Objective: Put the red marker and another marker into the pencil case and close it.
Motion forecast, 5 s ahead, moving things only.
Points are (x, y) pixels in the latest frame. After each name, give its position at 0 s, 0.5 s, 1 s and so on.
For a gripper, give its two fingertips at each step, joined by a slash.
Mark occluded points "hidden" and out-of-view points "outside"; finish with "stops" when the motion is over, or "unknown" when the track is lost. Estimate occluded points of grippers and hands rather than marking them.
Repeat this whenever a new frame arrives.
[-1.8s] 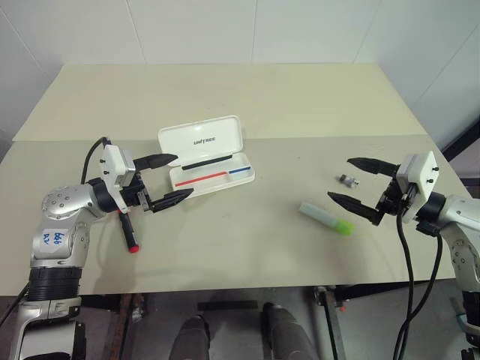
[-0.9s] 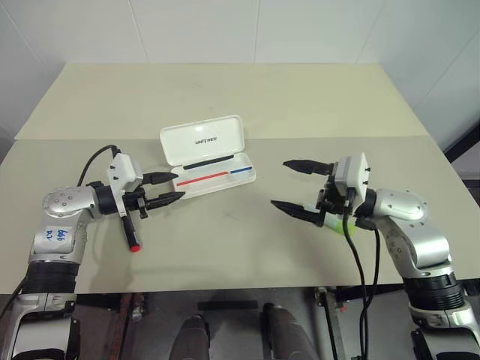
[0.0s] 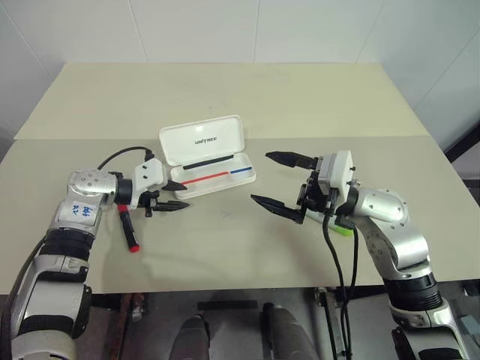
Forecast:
white pencil case: (206, 157) (204, 155) (211, 156) (228, 174) (236, 188) (238, 195) stops
left gripper: (187, 188)/(190, 205) (187, 193)/(190, 205) (187, 196)/(188, 201) (198, 213)/(199, 218) (203, 223)/(201, 234) (206, 221)/(203, 241) (207, 206)/(207, 229) (165, 197)/(184, 214) (128, 210)/(161, 217) (113, 233)/(148, 229) (122, 234)/(138, 230)
right gripper: (265, 155)/(251, 195) (267, 146)/(251, 188) (271, 136)/(254, 180) (273, 140)/(257, 184) (277, 144)/(260, 188) (280, 144)/(261, 188) (278, 142)/(260, 186) (274, 149)/(261, 193) (270, 166)/(268, 211) (265, 186)/(276, 234) (263, 184)/(274, 235)

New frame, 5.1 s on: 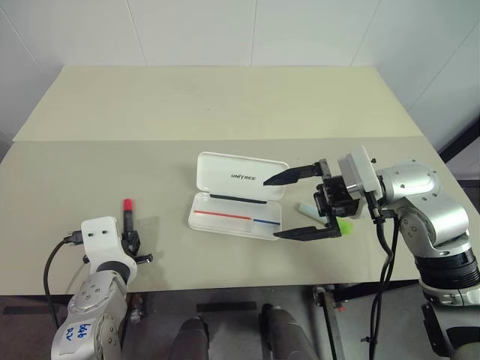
black marker with red cap: (128, 225) (163, 193) (198, 162) (223, 178) (235, 193) (241, 206) (240, 206) stops
pale highlighter with green cap: (327, 218) (327, 218) (327, 218) (328, 219) (331, 221) (332, 222) (330, 220) (328, 219) (328, 219) (326, 213) (285, 188)
left gripper: (124, 233)/(136, 230) (154, 202)/(164, 205) (185, 171)/(192, 179) (210, 180)/(214, 192) (225, 191)/(226, 202) (235, 192)/(233, 212) (219, 189)/(216, 219) (203, 186)/(200, 227) (193, 183)/(187, 226) (187, 182)/(182, 224) (178, 185)/(175, 225)
right gripper: (263, 184)/(273, 234) (276, 171)/(278, 219) (289, 159)/(284, 205) (304, 151)/(293, 196) (314, 150)/(298, 195) (323, 154)/(303, 198) (334, 179)/(316, 214) (344, 204)/(328, 231) (336, 213)/(325, 233) (333, 208)/(324, 223) (295, 185)/(286, 201)

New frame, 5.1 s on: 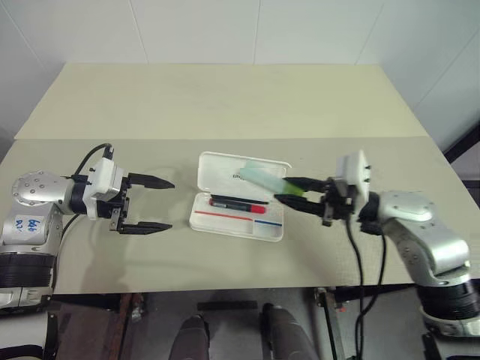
white pencil case: (239, 196) (239, 196) (239, 196) (239, 196) (239, 196) (239, 196) (239, 196) (235, 197) (231, 197) (229, 197) (239, 196)
black marker with red cap: (238, 205) (238, 205) (235, 205) (235, 205) (234, 209) (234, 212) (233, 213) (232, 213) (229, 213) (227, 213) (235, 213)
pale highlighter with green cap: (271, 181) (217, 211) (218, 220) (218, 220) (221, 223) (221, 224) (221, 224) (219, 224) (216, 224) (215, 224) (222, 223)
small metal connector: hidden (349, 182) (349, 182) (349, 182) (349, 182) (348, 181) (347, 180) (345, 179) (337, 178) (324, 188) (278, 209)
left gripper: (175, 187)/(173, 226) (175, 188)/(175, 227) (175, 192)/(175, 231) (177, 192)/(176, 230) (179, 188)/(179, 227) (196, 182)/(197, 222) (216, 175)/(217, 216) (223, 171)/(224, 214) (221, 171)/(223, 214) (223, 170)/(226, 214) (209, 182)/(213, 221)
right gripper: (282, 178)/(273, 196) (227, 205)/(221, 222) (227, 214)/(223, 229) (228, 215)/(223, 229) (227, 196)/(221, 228) (281, 184)/(269, 212) (350, 179)/(332, 200) (355, 173)/(336, 191) (340, 177)/(329, 187) (327, 186)/(322, 192) (282, 205)/(277, 214)

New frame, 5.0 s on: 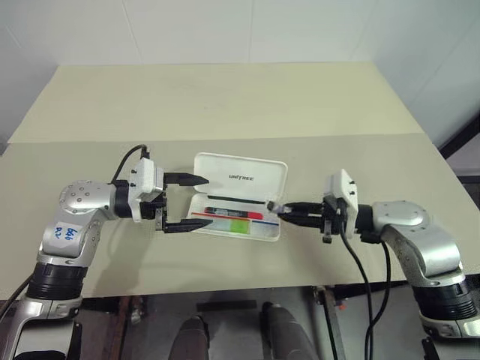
small metal connector: (278, 209) (266, 225) (265, 225) (269, 228) (269, 229) (269, 229) (269, 229) (269, 229) (272, 230) stops
left gripper: (209, 182)/(213, 221) (204, 187)/(208, 226) (205, 184)/(209, 223) (201, 179)/(206, 218) (187, 175)/(193, 206) (181, 186)/(181, 190) (173, 149)/(175, 152) (205, 156)/(206, 160) (192, 147)/(193, 151) (212, 159)/(214, 163) (205, 160)/(206, 164)
right gripper: (282, 205)/(277, 214) (271, 220)/(266, 230) (269, 219)/(265, 231) (283, 201)/(277, 228) (319, 183)/(309, 218) (331, 171)/(316, 205) (331, 168)/(317, 202) (329, 165)/(313, 200) (328, 170)/(312, 205) (326, 169)/(311, 205) (325, 173)/(309, 208)

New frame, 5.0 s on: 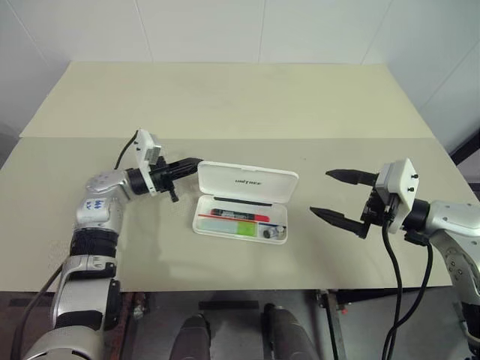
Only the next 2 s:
white pencil case: (244, 202) (241, 218) stops
left gripper: (205, 160)/(206, 164) (221, 200)/(222, 204) (221, 213)/(221, 216) (224, 209)/(224, 212) (224, 191)/(224, 194)
right gripper: (325, 173)/(309, 208) (329, 165)/(311, 199) (323, 142)/(303, 181) (316, 146)/(298, 182) (312, 149)/(294, 184)

